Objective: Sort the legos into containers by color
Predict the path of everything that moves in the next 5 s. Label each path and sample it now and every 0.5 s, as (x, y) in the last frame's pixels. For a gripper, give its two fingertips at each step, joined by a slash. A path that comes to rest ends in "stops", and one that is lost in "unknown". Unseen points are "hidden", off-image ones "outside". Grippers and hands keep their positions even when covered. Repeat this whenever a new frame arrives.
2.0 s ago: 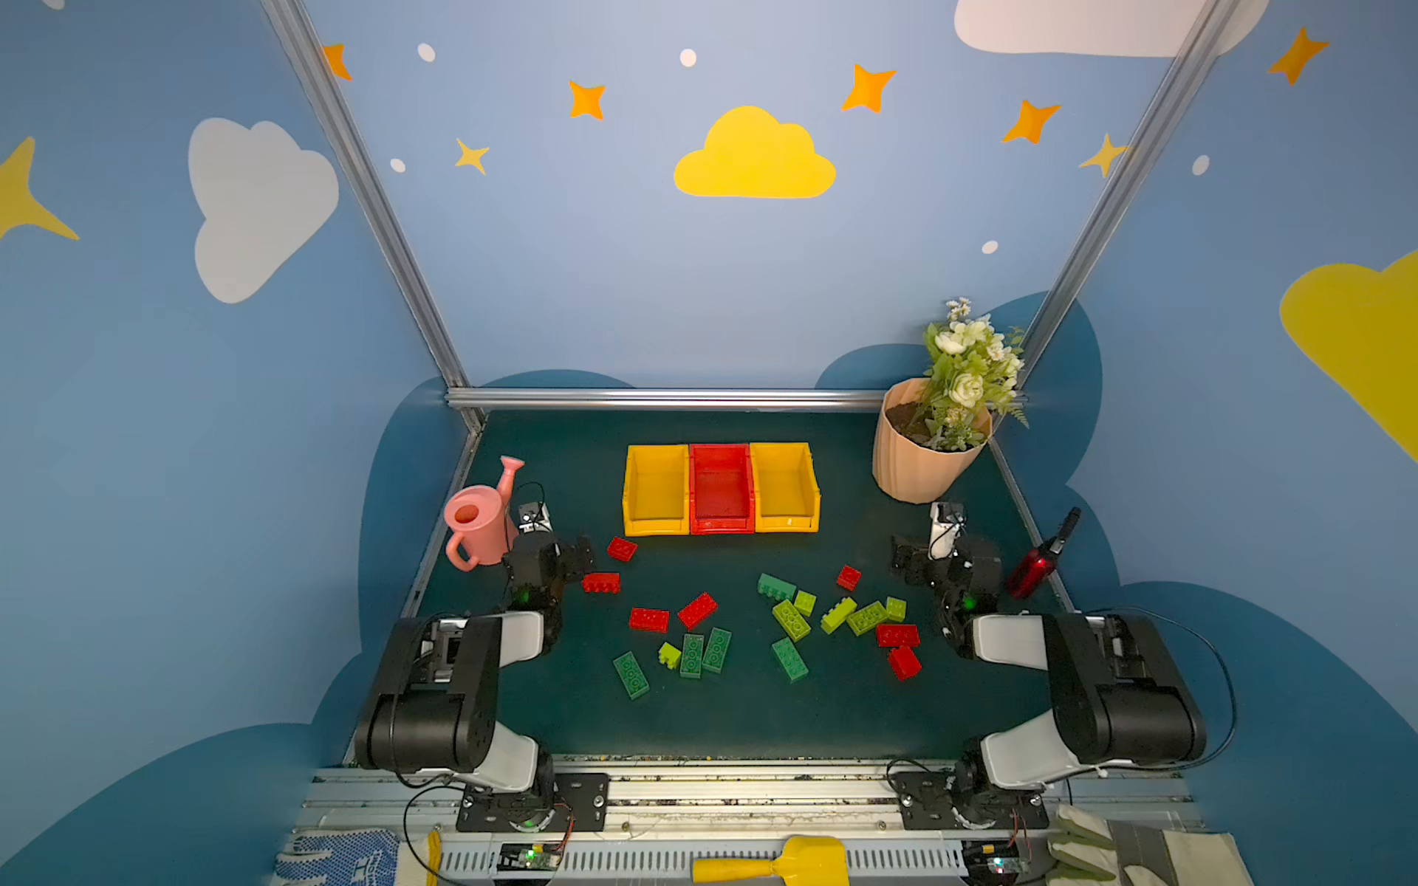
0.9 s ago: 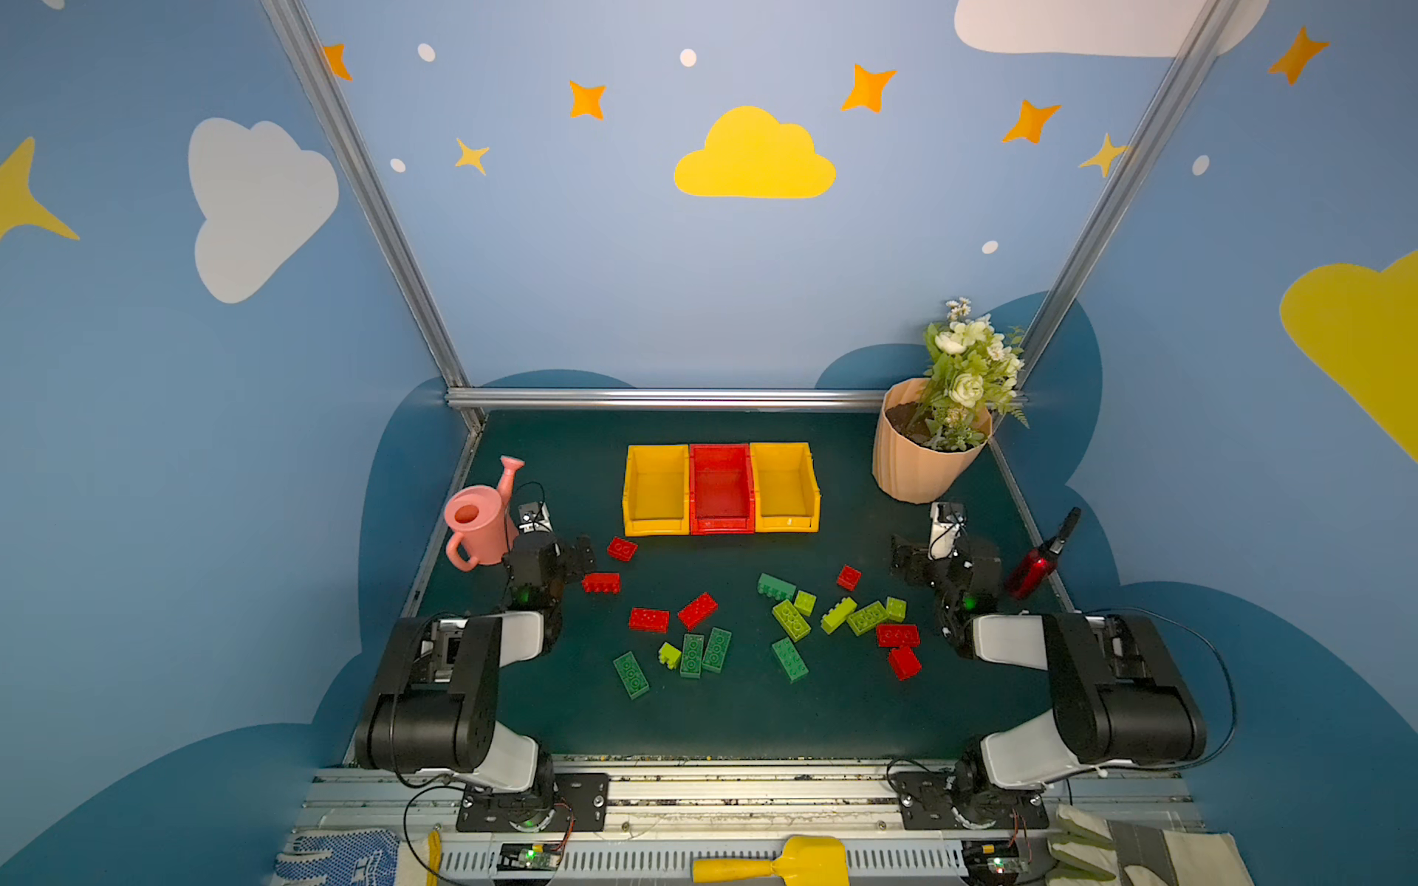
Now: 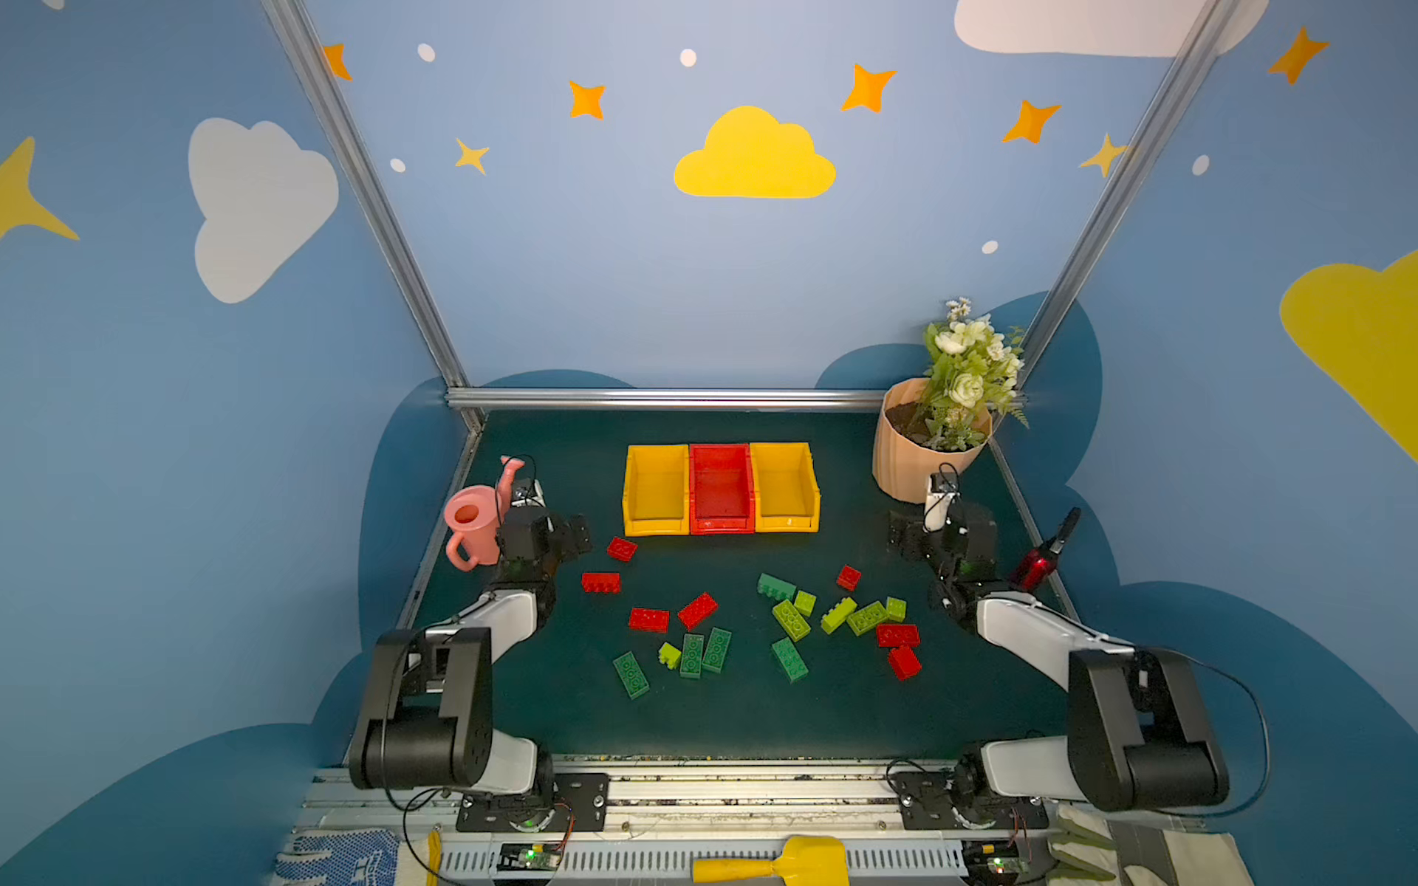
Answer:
small red brick: (849, 578) (849, 578) hidden (849, 578) (848, 579) (846, 580) (844, 580) (824, 529) (785, 504) (774, 495) (769, 490)
left gripper: (585, 525)/(585, 549) (651, 534)/(649, 560) (674, 572)/(671, 603) (688, 590)/(684, 624) (695, 588)/(691, 623) (698, 585)/(696, 620) (702, 583)/(698, 618) (705, 580)/(700, 616) (708, 582)/(706, 618) (735, 600)/(727, 636) (767, 622)/(752, 658)
right gripper: (891, 521)/(891, 547) (869, 527)/(869, 560) (848, 552)/(851, 586) (840, 565)/(857, 595) (836, 569)/(865, 590) (833, 574)/(862, 587) (833, 576)/(857, 585) (813, 523)/(837, 532) (780, 488)/(804, 500) (809, 526)/(833, 545) (853, 584)/(877, 609)

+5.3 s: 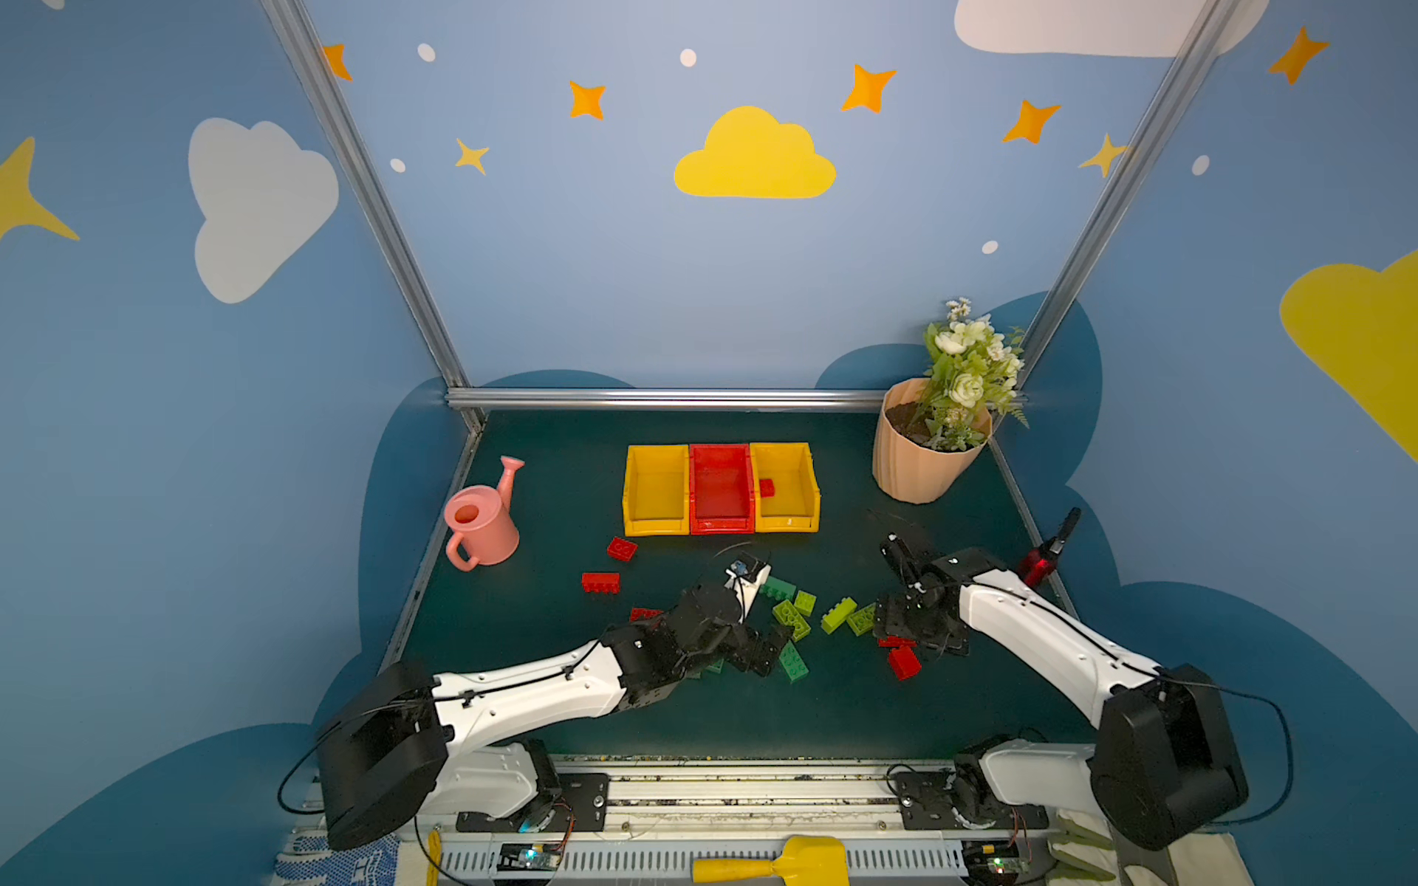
long red brick: (897, 636) (897, 636) (893, 628) hidden hidden (778, 503) stops
left gripper: (787, 636)/(767, 671) (764, 635)/(748, 672) (759, 631)/(744, 669) (749, 631)/(736, 667) (729, 609)/(720, 645) (719, 603)/(711, 638) (740, 621)/(727, 658) (772, 648)/(749, 687) (760, 649)/(737, 693) (754, 647)/(732, 692) (746, 643)/(726, 686)
right gripper: (880, 618)/(904, 647) (874, 621)/(906, 641) (874, 618)/(904, 632) (866, 591)/(893, 602) (795, 494)/(820, 503) (783, 488)/(809, 500) (826, 554)/(851, 576) (875, 633)/(910, 660) (877, 651)/(915, 668) (876, 658)/(907, 671) (865, 641)/(894, 652)

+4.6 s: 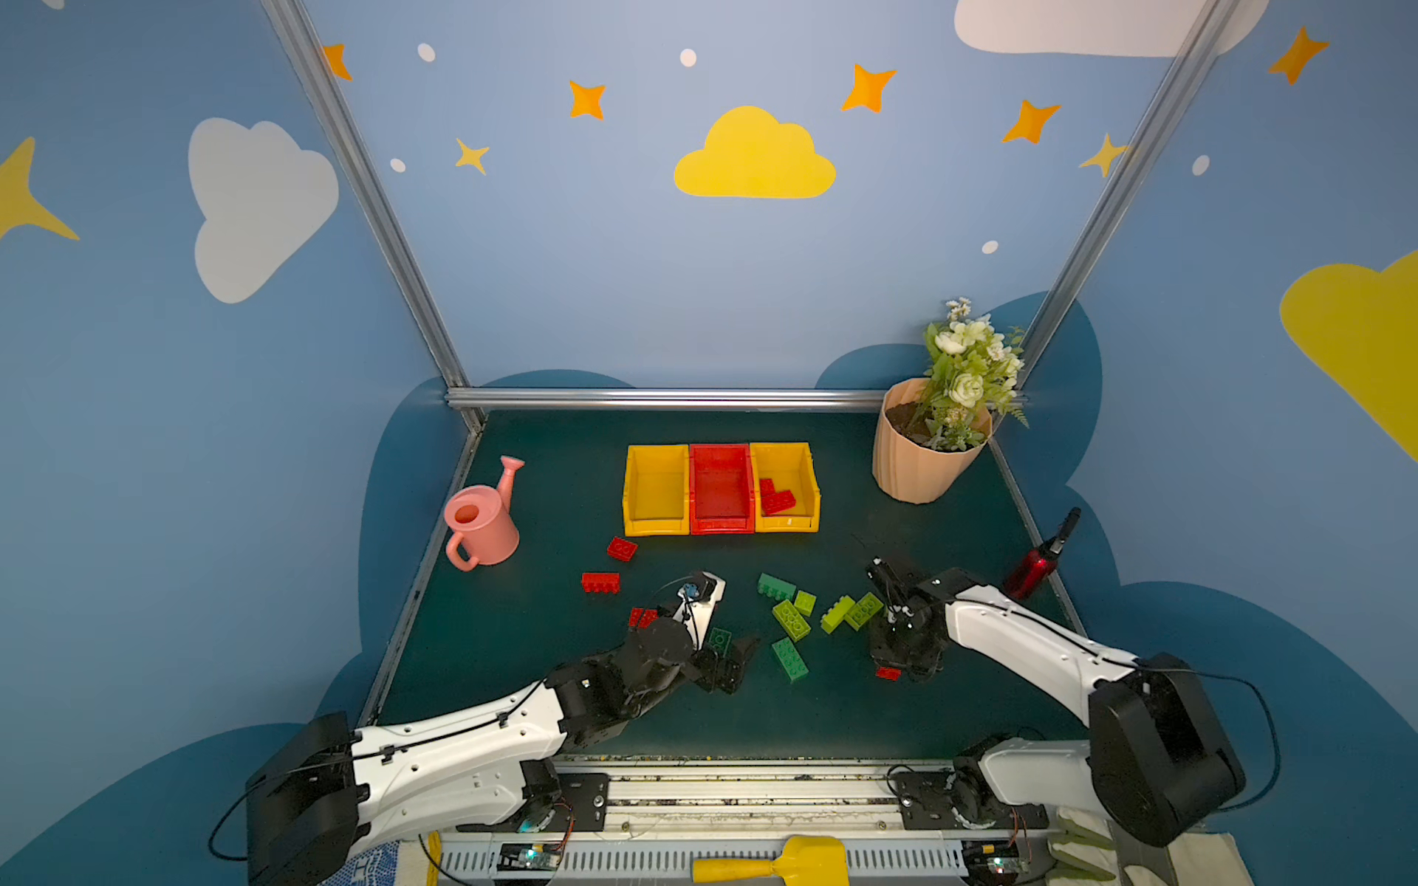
red brick: (889, 669) (870, 638) (798, 511) (793, 505) hidden hidden (795, 507) (795, 507) (795, 507) (795, 507) hidden
left gripper: (753, 647)/(731, 691) (742, 641)/(723, 683) (711, 626)/(699, 664) (675, 600)/(680, 642) (670, 602)/(676, 644) (648, 624)/(655, 667) (634, 636)/(641, 680) (631, 636)/(638, 680) (630, 635)/(636, 679) (640, 626)/(643, 670) (673, 596)/(673, 639)
right gripper: (875, 660)/(904, 671) (857, 627)/(886, 638) (793, 500)/(816, 511) (776, 485)/(805, 499) (757, 516)/(779, 538) (708, 575)/(738, 595) (680, 607)/(713, 626) (679, 607)/(708, 625) (680, 605)/(706, 622) (706, 578)/(727, 593) (768, 504)/(788, 516)

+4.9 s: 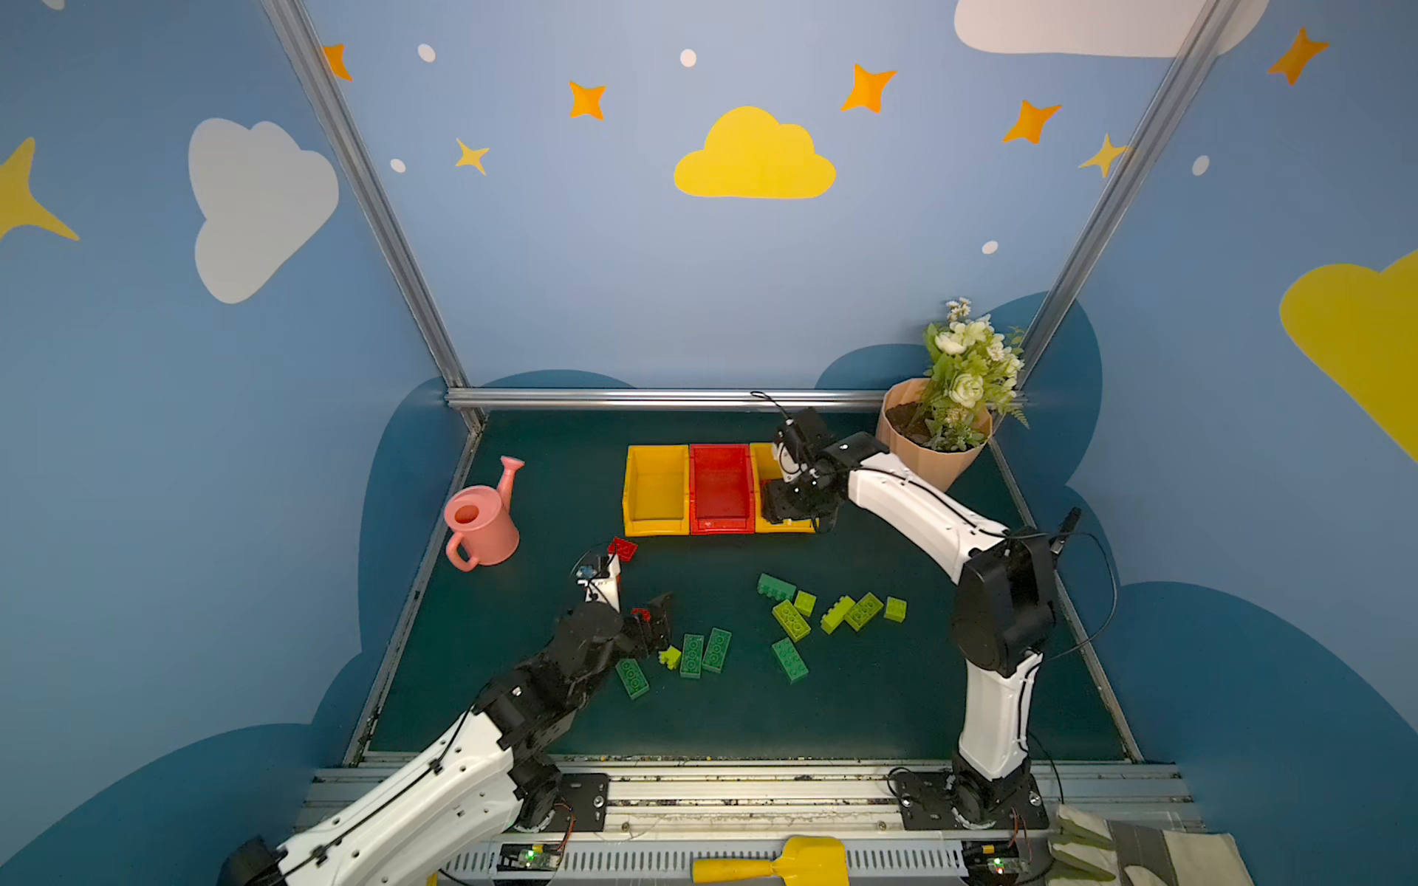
left gripper: (667, 600)/(667, 645) (713, 567)/(709, 605) (698, 560)/(696, 596) (659, 545)/(661, 573) (646, 531)/(643, 559) (646, 532)/(634, 561) (645, 540)/(626, 563) (641, 548)/(619, 563) (638, 555)/(616, 563) (648, 556)/(626, 563) (699, 535)/(681, 540)
right gripper: (767, 507)/(787, 521) (778, 481)/(800, 490) (769, 470)/(802, 485) (779, 503)/(799, 527) (795, 518)/(811, 546) (801, 522)/(817, 551) (802, 523)/(818, 552) (803, 522)/(819, 551) (806, 521)/(822, 549) (815, 527)/(828, 556) (830, 542)/(843, 572)

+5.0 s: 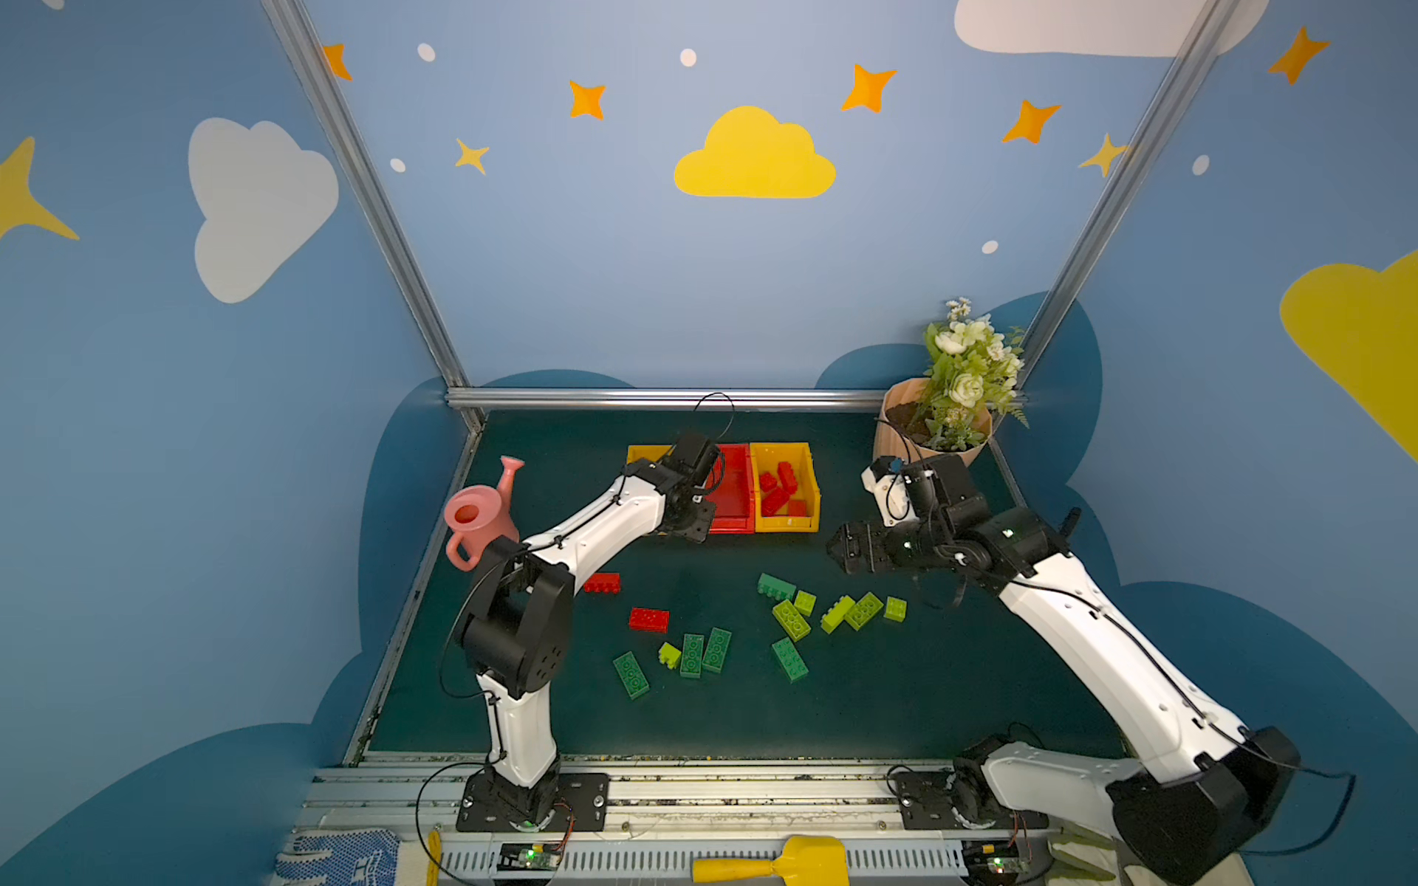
left gripper: (702, 534)/(685, 538) (721, 528)/(705, 540) (739, 522)/(726, 543) (758, 516)/(747, 545) (700, 547)/(696, 580) (674, 547)/(674, 577) (666, 545)/(667, 574) stops
right gripper: (831, 543)/(844, 574) (833, 549)/(847, 580) (835, 556)/(850, 587) (837, 563)/(853, 594) (818, 565)/(853, 585) (818, 578)/(853, 590) (816, 579)/(849, 588) (817, 567)/(854, 580) (821, 573)/(854, 583) (822, 567)/(846, 574) (802, 502)/(824, 511)

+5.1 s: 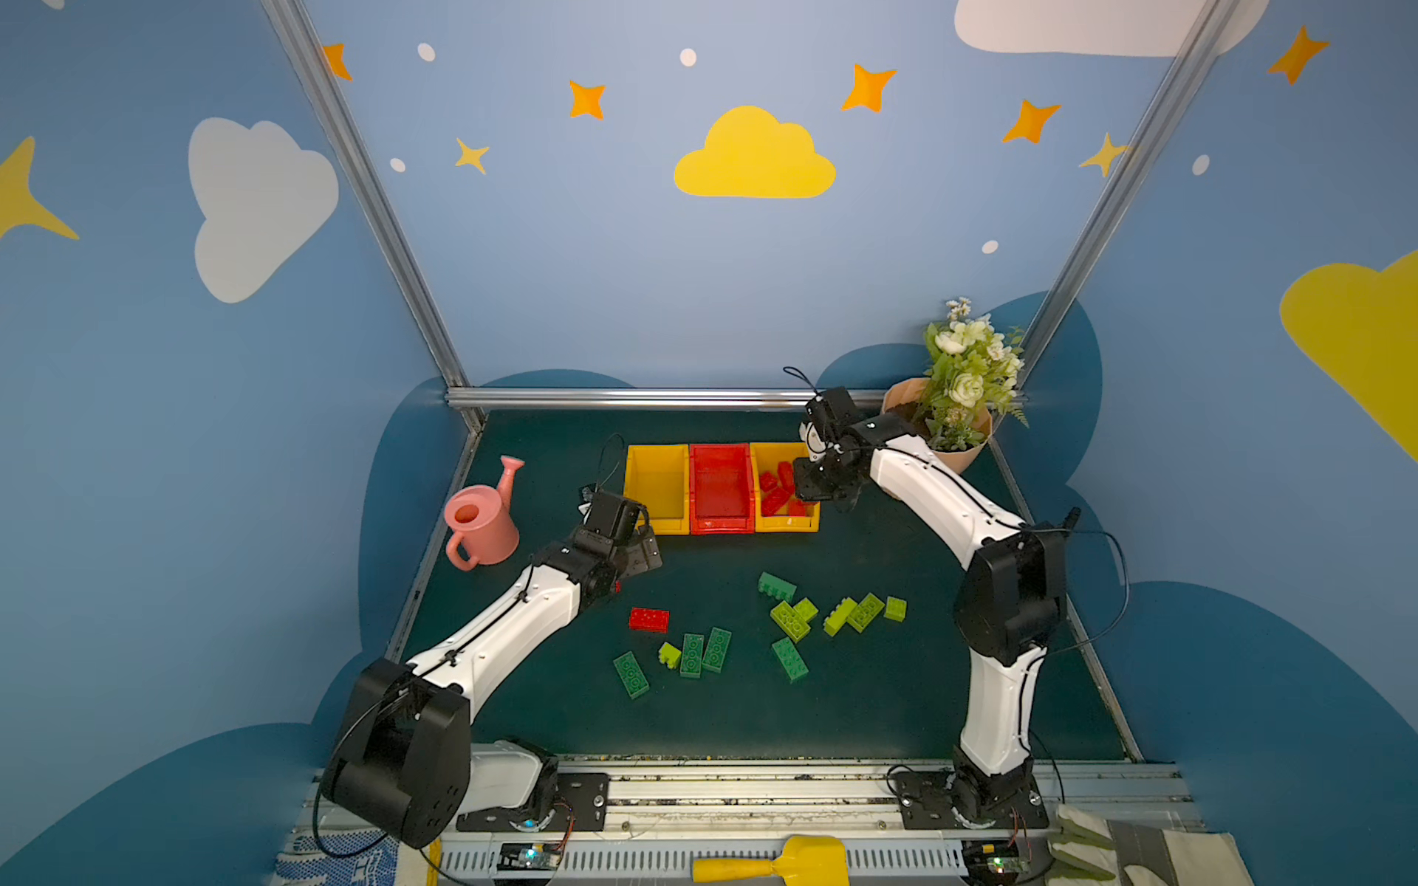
narrow red brick: (600, 583) (600, 583) (600, 583) hidden hidden (623, 583) (625, 585) (625, 587) (631, 585) hidden (771, 485)
left gripper: (656, 540)/(658, 569) (645, 540)/(649, 567) (634, 547)/(638, 571) (639, 574)/(603, 592) (645, 573)/(606, 591) (660, 556)/(614, 578) (667, 567)/(614, 583) (651, 574)/(614, 587) (643, 578)/(620, 587) (727, 510)/(705, 517) (782, 478)/(760, 483)
right gripper: (798, 490)/(820, 498) (776, 483)/(800, 494) (780, 476)/(795, 501) (789, 503)/(802, 529) (792, 504)/(805, 530) (798, 507)/(811, 534) (800, 507)/(813, 534) (804, 514)/(818, 540) (811, 520)/(824, 549) (834, 547)/(847, 580) (849, 556)/(862, 589)

